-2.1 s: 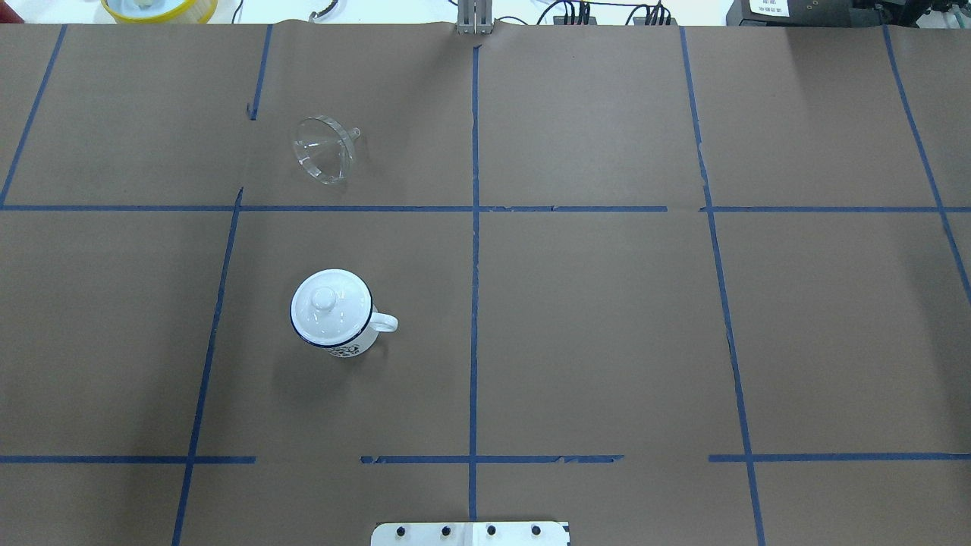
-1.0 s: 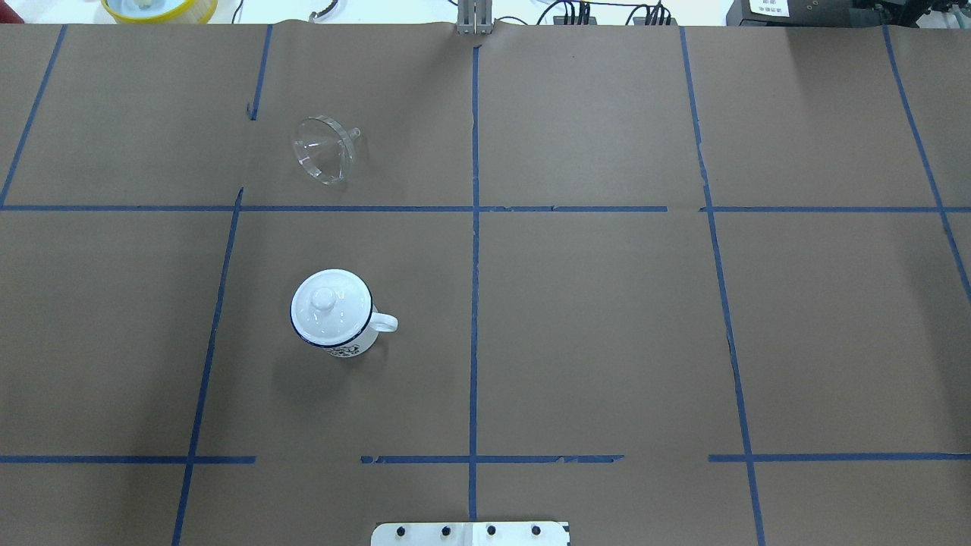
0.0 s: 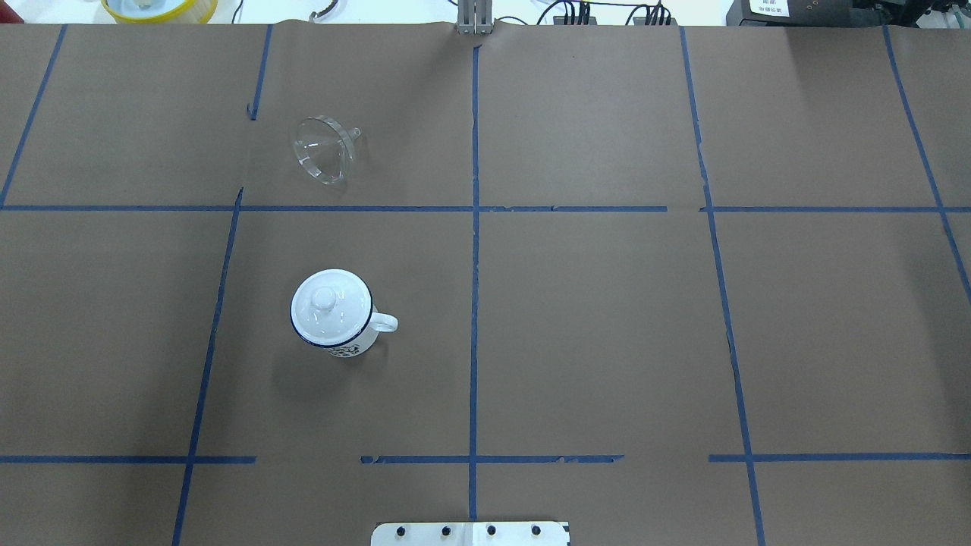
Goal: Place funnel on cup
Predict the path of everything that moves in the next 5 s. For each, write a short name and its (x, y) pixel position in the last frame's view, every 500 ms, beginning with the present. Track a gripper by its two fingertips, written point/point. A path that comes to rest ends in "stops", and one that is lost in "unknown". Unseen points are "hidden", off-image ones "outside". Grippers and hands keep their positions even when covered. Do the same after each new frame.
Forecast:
white round lid with knob: (331, 306) (331, 306) (331, 306) (331, 306) (331, 306) (331, 306) (331, 306) (331, 306) (330, 308) (325, 300) (300, 287)
robot's left gripper: outside outside (68, 215)/(128, 198) (206, 236)/(269, 212) (255, 271)/(317, 241) (275, 307)/(335, 276) (288, 329)/(343, 300) (288, 317)/(340, 290) (296, 311)/(336, 290) (310, 304)/(333, 292) (279, 259)/(303, 246)

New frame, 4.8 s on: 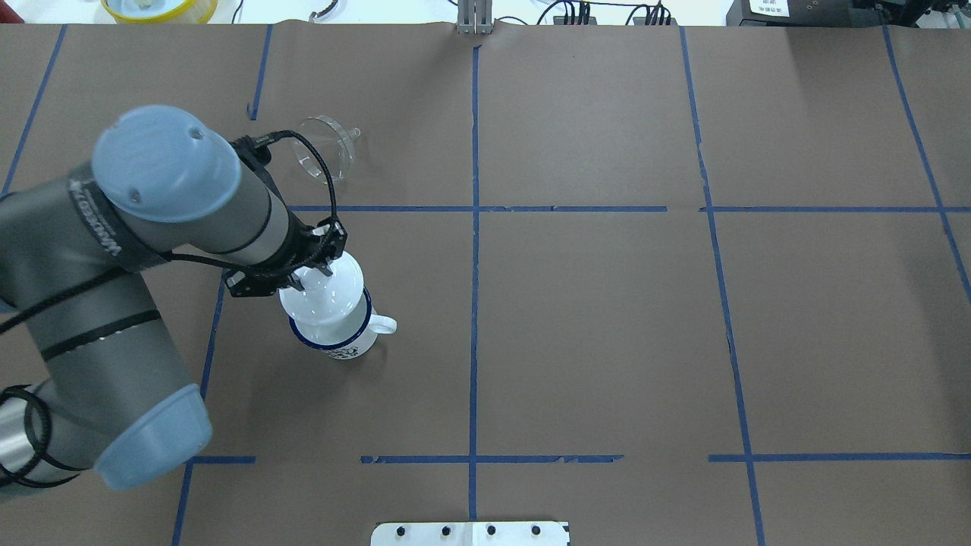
white round lid with knob: (322, 287) (263, 288) (208, 297) (216, 362) (233, 379) (242, 382) stops
robot's left gripper: (302, 284)/(325, 272) (222, 260)/(247, 247) (172, 312)/(198, 300) (198, 361)/(221, 350) (216, 378)/(238, 367) (215, 383)/(250, 364) (194, 374)/(253, 340) (215, 264)/(264, 223) (278, 193)/(304, 144) (289, 148)/(294, 94) (297, 154)/(299, 102)

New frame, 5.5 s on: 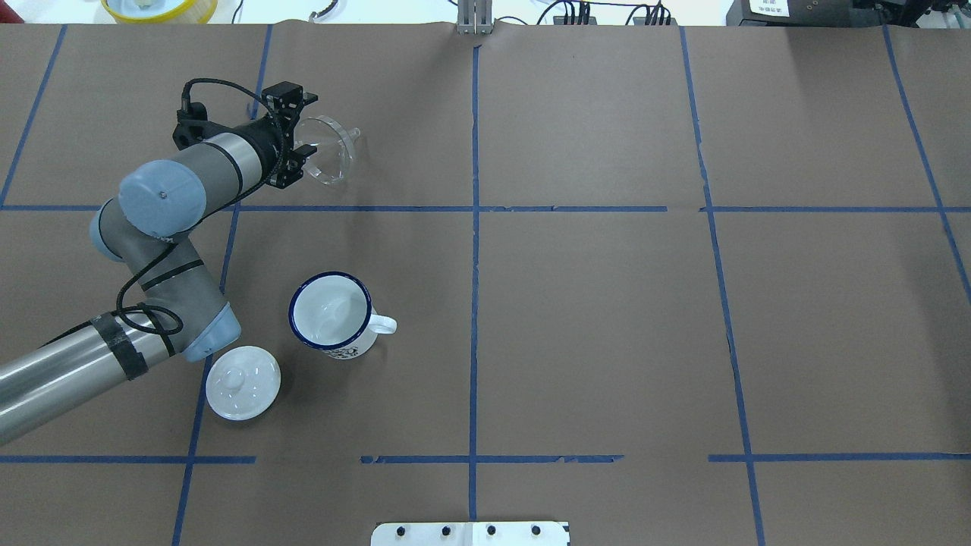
clear glass funnel: (326, 150) (326, 150) (326, 150) (325, 148) (331, 104) (342, 92) (324, 169) (307, 268) (314, 308) stops
robot's left gripper: (312, 147)/(314, 99) (317, 133)/(318, 106) (317, 131)/(318, 111) (320, 125)/(321, 111) (327, 66)/(327, 64) (350, 73)/(350, 71) (325, 152)/(326, 150) (328, 227)/(330, 225) (337, 273)/(338, 271) (340, 276)/(341, 274) (344, 276)/(345, 275)

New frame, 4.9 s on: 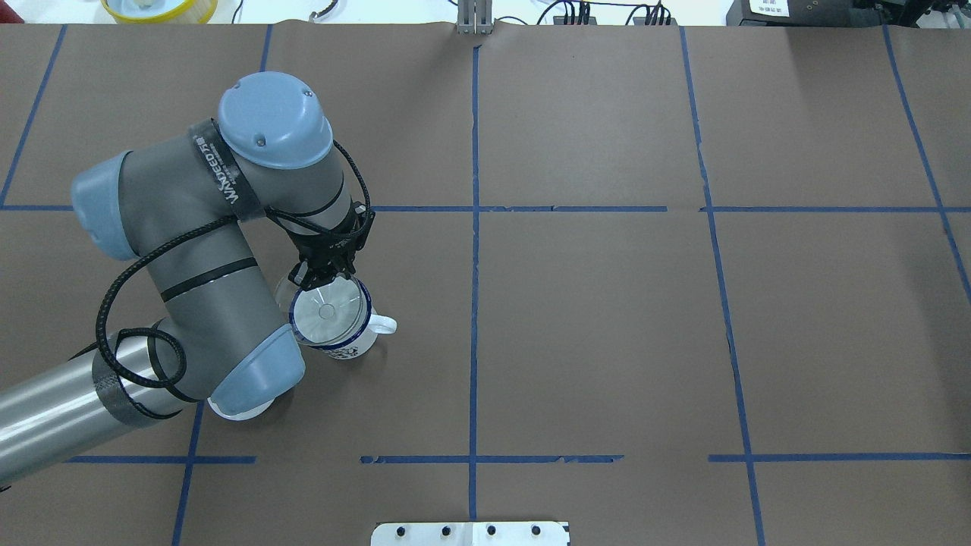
robot's left gripper: (344, 276)/(345, 274) (347, 280)/(348, 278) (349, 281)/(350, 279) (344, 287)/(359, 271) (300, 271)/(353, 230) (157, 211)/(227, 190) outside/(26, 179) outside outside outside outside

